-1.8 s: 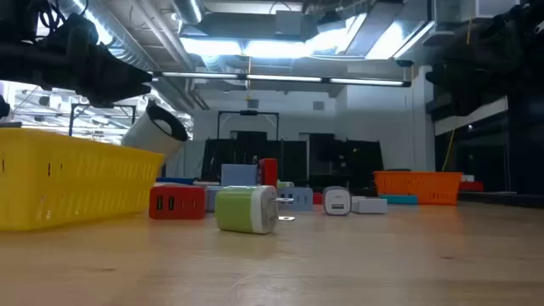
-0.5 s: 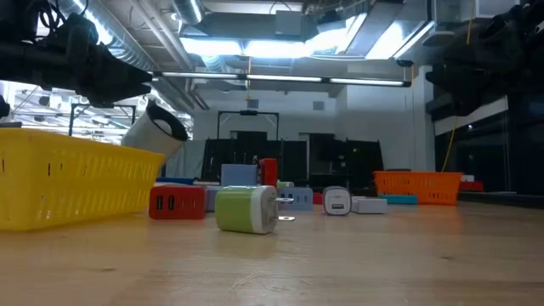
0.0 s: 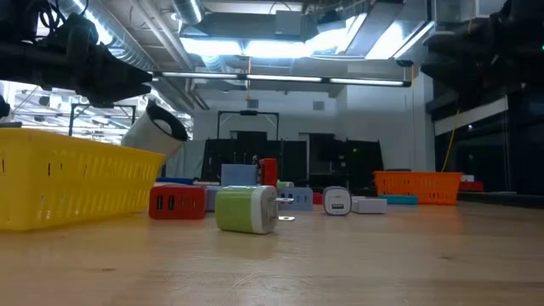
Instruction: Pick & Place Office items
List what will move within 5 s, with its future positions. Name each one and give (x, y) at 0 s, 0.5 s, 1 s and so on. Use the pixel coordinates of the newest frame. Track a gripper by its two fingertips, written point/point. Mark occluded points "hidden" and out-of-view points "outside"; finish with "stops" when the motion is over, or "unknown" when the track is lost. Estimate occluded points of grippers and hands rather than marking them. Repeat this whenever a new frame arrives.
blue-grey charger block: (239, 182) (239, 182) (239, 182) (239, 182) (239, 182) (239, 182) (239, 182) (239, 182) (239, 182) (239, 183) (232, 157)
robot's left gripper: (153, 92)/(154, 81) (153, 92)/(154, 81) (152, 85)/(155, 81) (139, 32)/(136, 6) (128, 35)/(123, 7) (162, 52)/(164, 25) (239, 66)/(244, 52) (251, 108)/(249, 94) (243, 151)/(242, 144) (238, 182)/(238, 182) (238, 185)/(240, 182)
robot's right gripper: (429, 45)/(421, 66) (428, 47)/(425, 74) (427, 59)/(424, 84) (415, 43)/(415, 68) (401, 53)/(404, 77) (400, 35)/(401, 61) (401, 28)/(400, 55) (400, 18)/(397, 46) stops

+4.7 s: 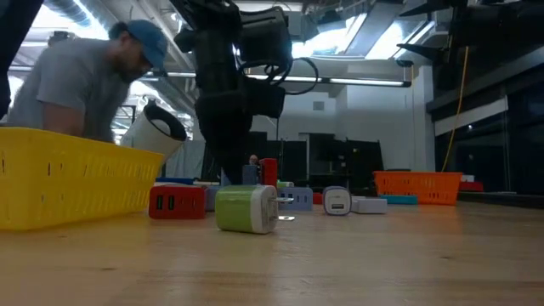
blue-grey charger block: (239, 183) (228, 139) (217, 96) (149, 120) (95, 139) hidden hidden hidden hidden hidden hidden
robot's left gripper: (237, 189)/(237, 189) (241, 168)/(244, 162) (216, 98)/(218, 87) (128, 95)/(122, 83) (89, 154)/(81, 150) (98, 172)/(90, 171) (96, 168)/(82, 161) (168, 93)/(155, 79) (191, 119)/(166, 120) (188, 175)/(160, 175) (164, 202)/(131, 203)

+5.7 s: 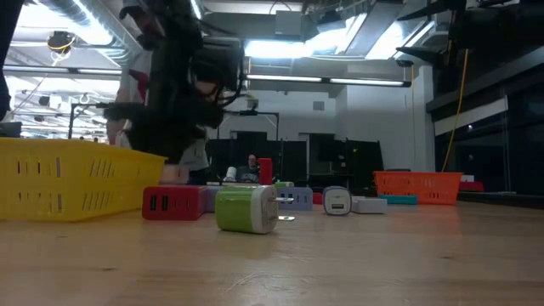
pink USB charger: (171, 174) (139, 129) (107, 84) (85, 107) (62, 130) hidden hidden hidden hidden hidden hidden
robot's left gripper: (168, 181)/(154, 181) (158, 113)/(139, 111) (110, 97)/(76, 86) (97, 86)/(63, 61) (46, 143)/(5, 128) (89, 168)/(63, 157) (110, 169)/(79, 147) (151, 116)/(132, 87) (230, 112)/(227, 97) (230, 178)/(217, 169) (238, 201)/(234, 194)
robot's right gripper: (398, 21)/(396, 49) (398, 21)/(396, 49) (398, 19)/(396, 47) (397, 19)/(395, 47) (397, 19)/(395, 48) (397, 20)/(395, 48) (395, 26)/(394, 54) (400, 12)/(396, 40) stops

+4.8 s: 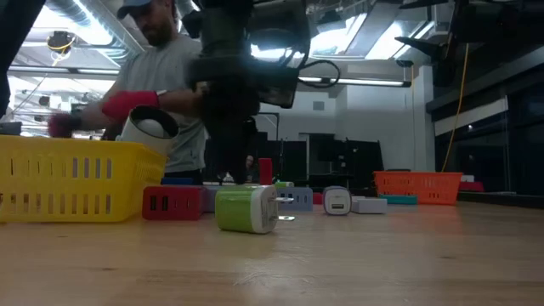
lavender charger block: (222, 199) (223, 199) (222, 169) (230, 102) (170, 70) (128, 69) (117, 103) (106, 137) hidden hidden hidden
robot's left gripper: (241, 183)/(236, 173) (229, 220)/(221, 219) (225, 207)/(221, 203) (236, 112)/(239, 98) (188, 87)/(182, 68) (147, 97)/(143, 64) (114, 133)/(103, 109) (116, 168)/(107, 149) (116, 183)/(107, 158) (153, 136)/(141, 84) (203, 138)/(214, 111)

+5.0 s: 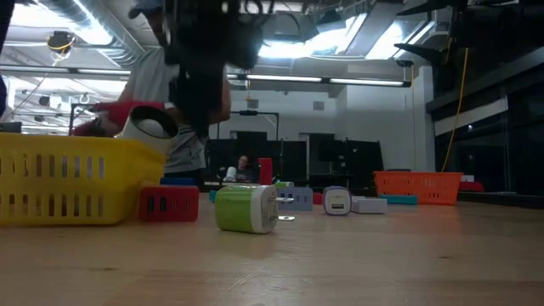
robot's left gripper: (203, 138)/(214, 111) (180, 170)/(180, 146) (179, 174)/(178, 139) (178, 192)/(178, 175) (175, 194)/(172, 193) (183, 159)/(179, 147) (187, 171)/(187, 160) (181, 192)/(172, 187) (195, 156)/(195, 149) (175, 182)/(175, 177) (179, 199)/(180, 201)
robot's right gripper: (397, 16)/(394, 45) (397, 14)/(393, 44) (397, 16)/(393, 46) (396, 16)/(393, 46) (395, 20)/(392, 50) (395, 20)/(392, 50) (395, 22)/(392, 51) (394, 25)/(392, 54) (394, 28)/(392, 57) (394, 27)/(392, 57) (393, 34)/(392, 62)

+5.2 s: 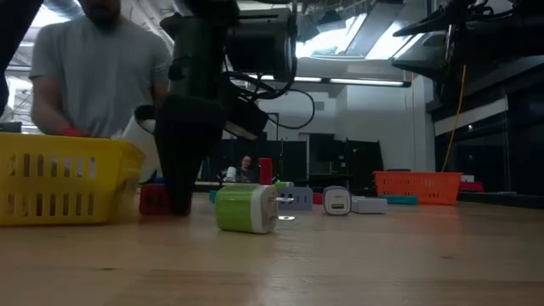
lavender charger block: hidden hidden hidden hidden hidden hidden hidden (61, 142) (86, 148) hidden hidden
red USB charger: (164, 200) (196, 146) (227, 93) (217, 68) (144, 85) (79, 105) (50, 138) (21, 170) (30, 181) hidden hidden
yellow plastic basket: (67, 179) (67, 179) (67, 179) (67, 179) (67, 179) (66, 179) (59, 179) (53, 179) (61, 179) (75, 179) (75, 179)
robot's left gripper: (171, 215)/(170, 221) (171, 205)/(172, 209) (248, 130)/(266, 118) (243, 45)/(265, 25) (164, 66)/(188, 41) (98, 116)/(114, 96) (57, 164)/(69, 147) (10, 191)/(18, 187) (44, 183)/(54, 175) (111, 124)/(126, 88) (159, 87)/(174, 38)
robot's right gripper: (392, 36)/(392, 65) (391, 39)/(391, 67) (390, 41)/(391, 68) (390, 42)/(390, 69) (390, 41)/(390, 69) (390, 43)/(390, 72) (389, 48)/(391, 76) (386, 56)/(389, 84) (386, 58)/(389, 85) (386, 53)/(388, 81) (388, 32)/(386, 61)

